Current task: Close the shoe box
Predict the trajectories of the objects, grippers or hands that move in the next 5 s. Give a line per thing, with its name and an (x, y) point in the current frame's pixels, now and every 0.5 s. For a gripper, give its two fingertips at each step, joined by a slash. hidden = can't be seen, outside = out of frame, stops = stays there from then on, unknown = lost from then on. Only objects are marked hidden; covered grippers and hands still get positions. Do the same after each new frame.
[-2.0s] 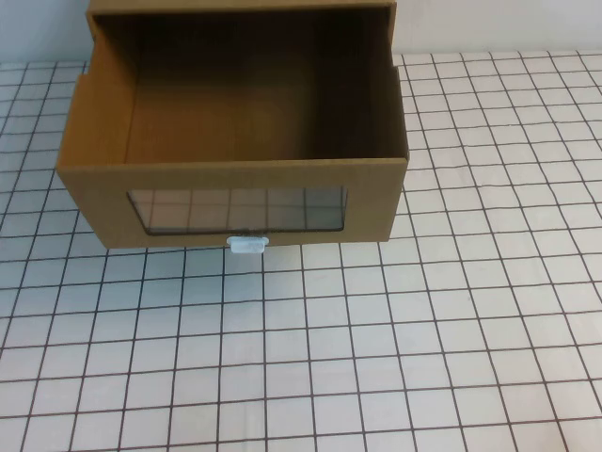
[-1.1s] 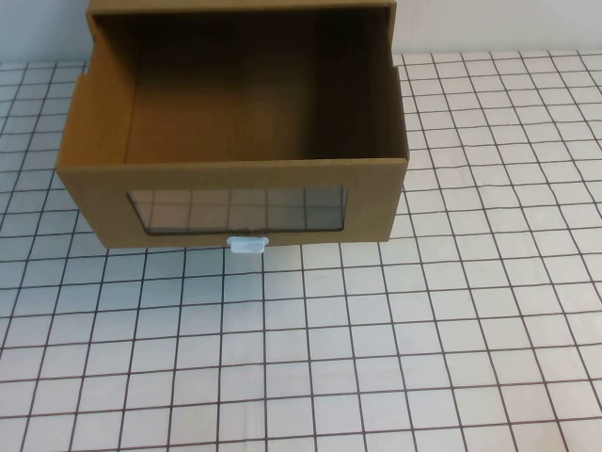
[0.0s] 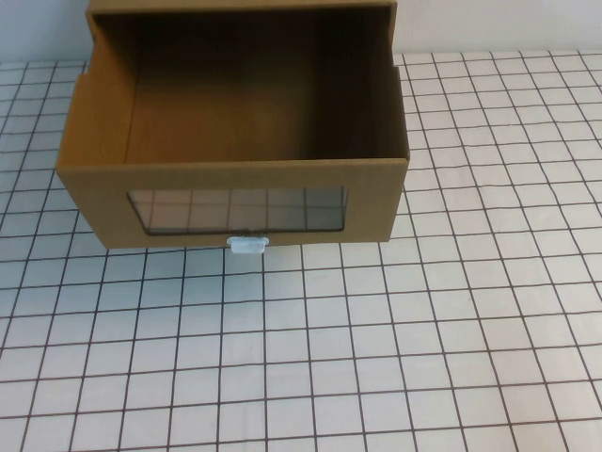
brown cardboard shoe box drawer: (235, 141) (235, 141) (235, 141) (235, 141) (235, 141) (235, 141) (235, 141) (241, 119) (245, 89) (246, 77) (244, 67)
right gripper: outside outside outside (527, 87)/(575, 160) outside (400, 282)/(420, 318) (294, 271)/(296, 330) (245, 193)/(238, 248) (234, 124)/(223, 173) (222, 128)/(221, 169) (322, 30)/(324, 47)

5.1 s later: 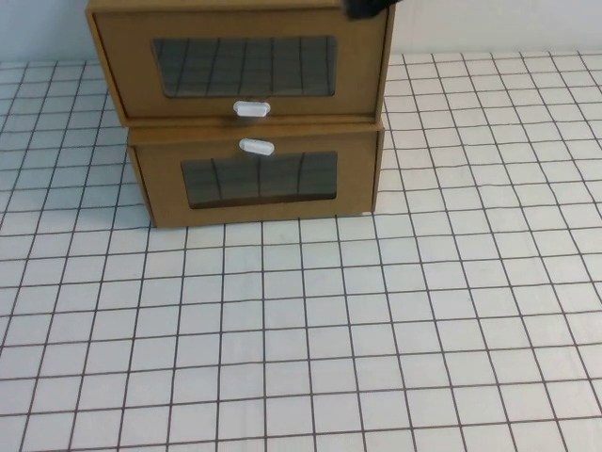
right gripper: (348, 3)/(350, 15) outside outside (578, 331)/(587, 426) (567, 363)/(569, 441) (556, 395)/(555, 450) (543, 419)/(549, 449) (530, 387)/(525, 442) (590, 371)/(593, 449) outside outside

